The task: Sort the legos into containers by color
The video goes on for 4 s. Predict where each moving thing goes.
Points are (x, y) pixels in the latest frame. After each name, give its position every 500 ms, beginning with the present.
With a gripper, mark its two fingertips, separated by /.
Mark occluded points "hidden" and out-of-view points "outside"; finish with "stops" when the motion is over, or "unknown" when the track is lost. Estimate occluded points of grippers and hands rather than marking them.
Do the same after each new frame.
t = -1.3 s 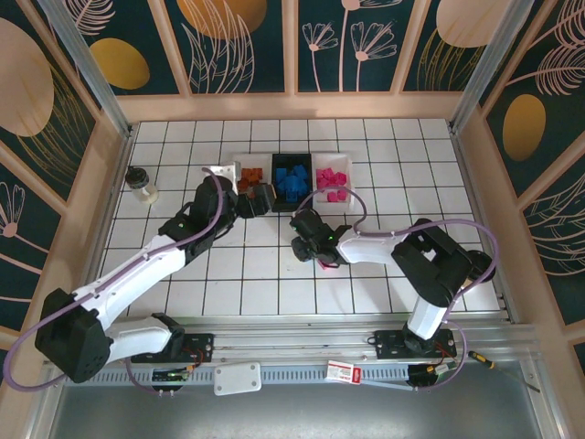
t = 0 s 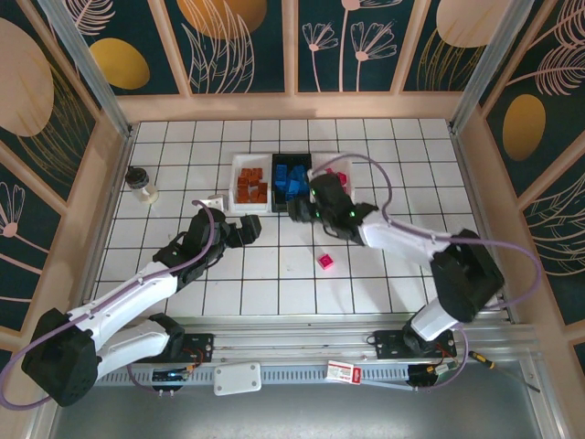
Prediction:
pink lego brick: (325, 262) hidden hidden hidden hidden hidden (341, 173) stops
robot's left gripper: (225, 224)/(254, 219) (230, 228)/(259, 224) (229, 228)/(258, 223) (227, 225)/(256, 219) (207, 185)/(239, 177) (146, 188)/(177, 176) (156, 215)/(189, 209) (149, 207)/(182, 198) (149, 207)/(181, 198)
robot's right gripper: (293, 205)/(312, 202) (317, 263)/(335, 259) (318, 232)/(327, 231) (321, 165)/(338, 167) (331, 163)/(355, 167) (358, 173)/(389, 182) (397, 189)/(428, 201) (402, 196)/(433, 204) (403, 196)/(434, 204)

